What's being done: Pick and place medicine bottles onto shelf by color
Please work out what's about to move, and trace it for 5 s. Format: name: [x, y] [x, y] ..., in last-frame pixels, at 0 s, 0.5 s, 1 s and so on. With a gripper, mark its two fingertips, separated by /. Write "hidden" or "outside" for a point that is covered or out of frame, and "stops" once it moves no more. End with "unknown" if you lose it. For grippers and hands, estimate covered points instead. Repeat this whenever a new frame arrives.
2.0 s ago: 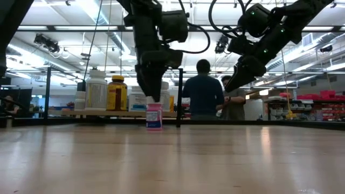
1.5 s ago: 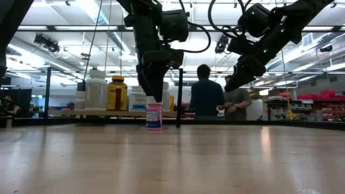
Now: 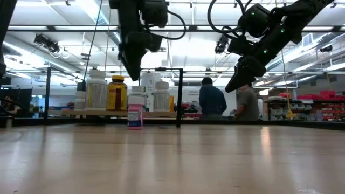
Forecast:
small pink medicine bottle: [135, 113] [135, 113] [135, 113] [132, 111] [128, 108] [124, 106] [121, 88] [118, 87] [113, 94] [115, 97] [117, 97]
robot's left gripper: [135, 82]/[136, 81] [140, 84]/[143, 80] [133, 104]/[140, 101] [132, 111]/[137, 110] [130, 111]/[133, 110] [121, 103]/[123, 103] [117, 84]/[120, 82] [115, 86]/[117, 84] [110, 95]/[111, 94] stops

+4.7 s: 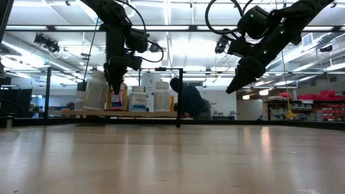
robot's left gripper: [114, 96]/[117, 95] [111, 96]/[113, 95] [116, 89]/[119, 88] [121, 72]/[124, 71] [142, 50]/[144, 47] [126, 29]/[126, 27] [99, 39]/[99, 39] [85, 48]/[85, 48] stops
robot's right gripper: [229, 90]/[230, 90] [229, 90]/[230, 90] [230, 90]/[230, 90] [230, 90]/[230, 90] [227, 80]/[230, 82] [239, 65]/[242, 71] [248, 56]/[248, 58] [253, 61]/[253, 62] [254, 59]/[253, 60] [256, 67]/[256, 67] [267, 57]/[267, 57]

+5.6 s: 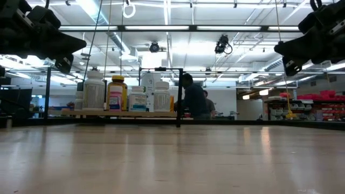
robot's left gripper: [86, 49]/[86, 49] [84, 48]/[83, 47] [84, 47]/[83, 46] [84, 45]/[83, 43] stops

